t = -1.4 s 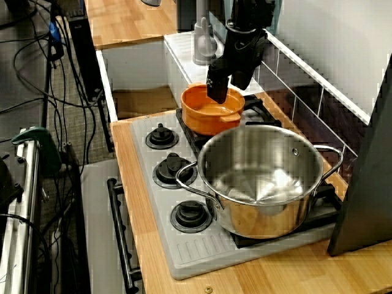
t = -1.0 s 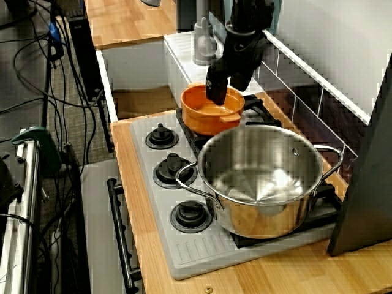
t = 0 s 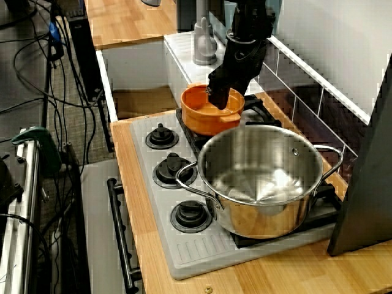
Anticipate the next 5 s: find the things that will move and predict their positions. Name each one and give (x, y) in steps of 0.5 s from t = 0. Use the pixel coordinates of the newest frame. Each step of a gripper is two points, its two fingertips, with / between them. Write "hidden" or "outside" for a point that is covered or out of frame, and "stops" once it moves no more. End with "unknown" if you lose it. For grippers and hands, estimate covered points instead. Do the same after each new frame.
orange pot: (213, 110) (211, 98) (209, 86) (206, 75) (200, 62) (202, 78) (207, 90) (213, 103) stops
black robot gripper: (219, 108)/(236, 97) (222, 94)/(236, 85) (224, 80)/(236, 72) (225, 66)/(234, 60) (221, 53)/(230, 48) (222, 68)/(231, 62) (224, 79)/(236, 72) (223, 94)/(243, 84) (219, 91)/(242, 82) (205, 75)/(230, 67) (191, 73)/(220, 66)

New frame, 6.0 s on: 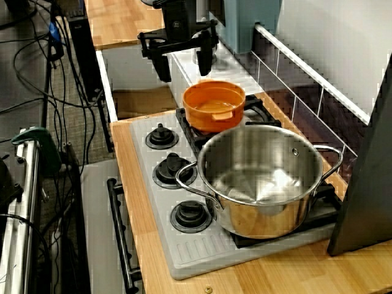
orange pot: (214, 106) (214, 106) (214, 106) (215, 106) (223, 102) (224, 97) (235, 83) (235, 78) (232, 71) (231, 64) (233, 68)
black robot gripper: (166, 81)/(205, 75) (168, 84)/(206, 80) (171, 95)/(207, 93) (178, 101)/(207, 100) (188, 104)/(200, 101) (189, 97)/(200, 93) (198, 94)/(209, 89) (197, 90)/(209, 86) (192, 87)/(204, 83) stops

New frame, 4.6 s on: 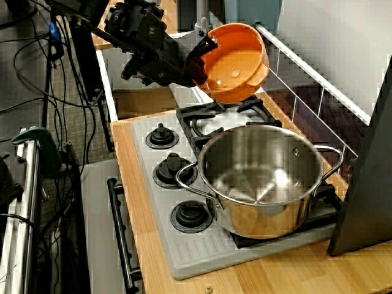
orange pot: (232, 63) (233, 69) (234, 74) (235, 80) (232, 86) (226, 97) (222, 102) stops
black robot gripper: (192, 86)/(203, 83) (194, 88)/(206, 84) (197, 89)/(209, 84) (198, 91)/(210, 86) (198, 93)/(209, 88) (192, 100)/(203, 96) (184, 105)/(201, 102) (175, 106)/(206, 103) (178, 87)/(214, 81) (196, 83)/(232, 73) (215, 92)/(250, 79)

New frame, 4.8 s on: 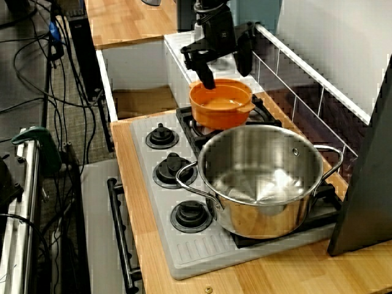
orange pot: (221, 104) (221, 104) (221, 104) (221, 104) (217, 106) (211, 110) (208, 104) (207, 96) (207, 91) stops
black robot gripper: (211, 88)/(246, 75) (221, 96)/(254, 84) (225, 101)/(258, 90) (229, 106)/(262, 96) (234, 107)/(257, 103) (235, 107)/(249, 104) (233, 99)/(246, 96) (231, 89)/(245, 87) (231, 82)/(246, 81) stops

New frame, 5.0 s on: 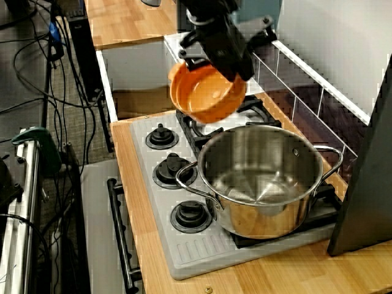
orange pot: (208, 91) (209, 83) (208, 78) (206, 71) (216, 63) (216, 71) (210, 81) (211, 90) (216, 99) (220, 106) (221, 107)
black robot gripper: (232, 81)/(247, 80) (233, 71)/(247, 69) (231, 65)/(246, 62) (229, 57)/(244, 53) (239, 54)/(254, 51) (238, 65)/(252, 62) (234, 76)/(247, 73) (231, 83)/(247, 80) (231, 88)/(251, 84) (229, 92)/(255, 86) (219, 92)/(255, 84)

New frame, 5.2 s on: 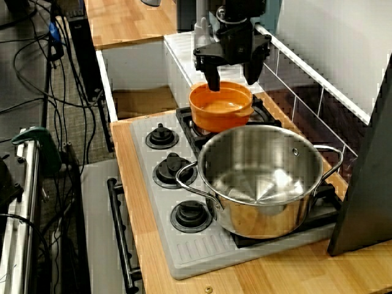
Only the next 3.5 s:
orange pot: (221, 107) (221, 107) (221, 107) (221, 107) (221, 107) (221, 107) (224, 103) (232, 94)
black robot gripper: (215, 91)/(251, 84) (203, 93)/(239, 86) (192, 95)/(227, 88) (181, 98)/(215, 90) (179, 100)/(214, 91) (181, 105)/(216, 96) (190, 110)/(218, 103) (200, 102)/(214, 95)

